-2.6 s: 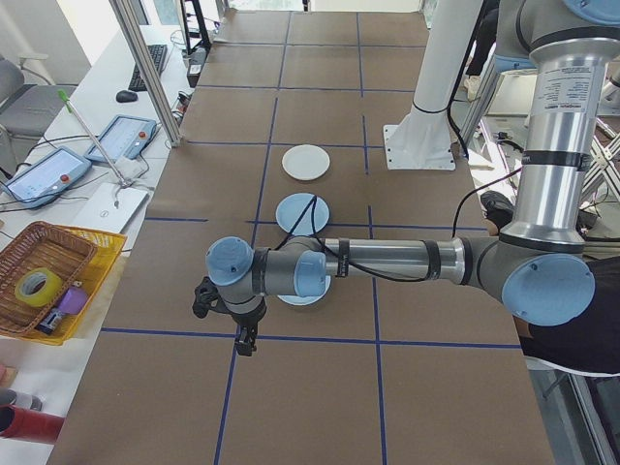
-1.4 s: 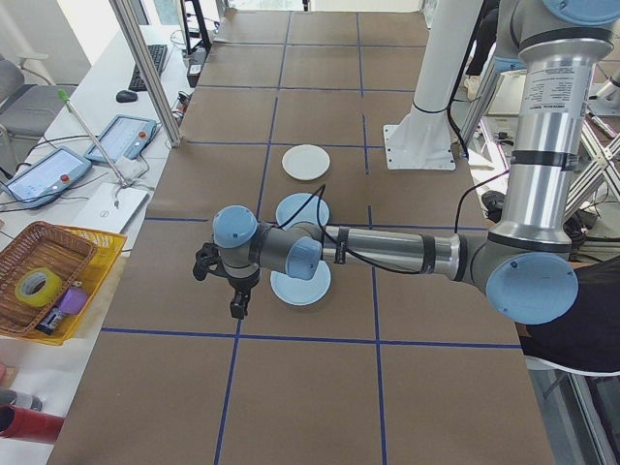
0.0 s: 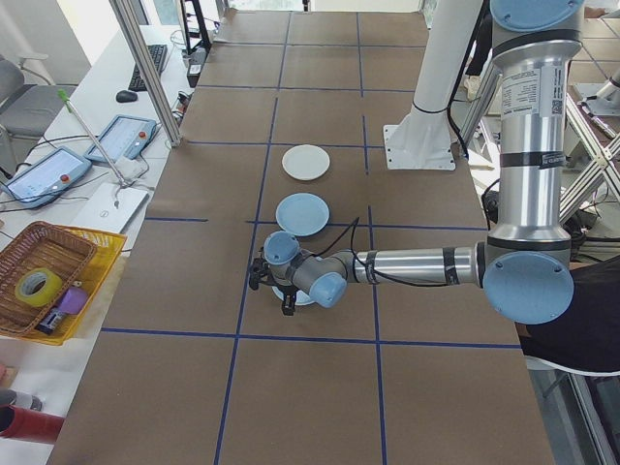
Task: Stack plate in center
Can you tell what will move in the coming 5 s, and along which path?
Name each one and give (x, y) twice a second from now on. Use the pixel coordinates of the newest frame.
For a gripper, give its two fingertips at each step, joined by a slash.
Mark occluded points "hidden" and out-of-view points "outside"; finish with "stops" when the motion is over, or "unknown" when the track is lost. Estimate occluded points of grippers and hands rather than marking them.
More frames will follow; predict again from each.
light blue plate: (300, 282) (300, 280) (299, 277) (298, 269) (297, 261) (298, 246) (300, 226) (301, 210) stops
black robot gripper: (287, 316)/(290, 310) (287, 315)/(290, 311) (288, 314)/(290, 310) (286, 308)/(288, 304) (284, 302)/(286, 299) (285, 284)/(288, 280) (289, 259)/(291, 255) (292, 238)/(294, 234) (295, 229)/(298, 224) (299, 220)/(301, 215) (303, 209)/(305, 204)

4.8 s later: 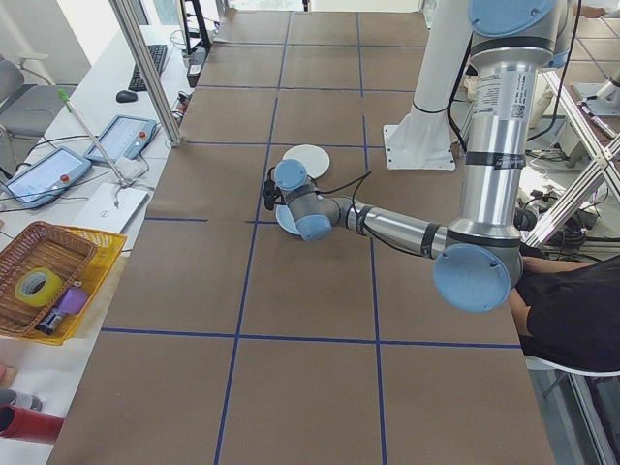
white plate: (306, 162) (306, 162) (306, 162) (306, 162) (306, 161) (306, 161) (305, 164) (302, 176) (299, 187) (297, 198) (299, 204)
black robot gripper: (300, 215)/(303, 210) (305, 202)/(307, 197) (310, 188)/(311, 183) (312, 178)/(313, 174) (310, 179)/(311, 175) (308, 180)/(309, 176) (305, 184)/(306, 181) (300, 197)/(301, 194) (294, 211)/(295, 207) (290, 222)/(292, 218) (290, 228)/(293, 224)

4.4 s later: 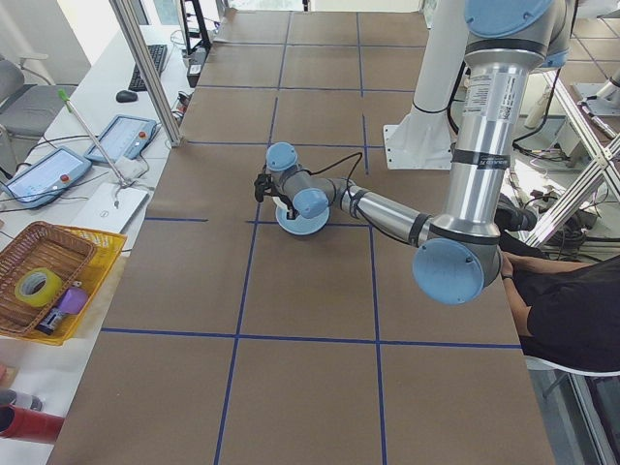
white plate: (296, 196) (299, 202) (301, 209) stops
black robot gripper: (290, 220)/(292, 216) (290, 226)/(292, 222) (285, 230)/(289, 226) (271, 248)/(275, 243) (251, 278)/(256, 273) (231, 308)/(237, 303) (237, 346)/(243, 341) (246, 358)/(251, 352) (253, 359)/(259, 353) stops

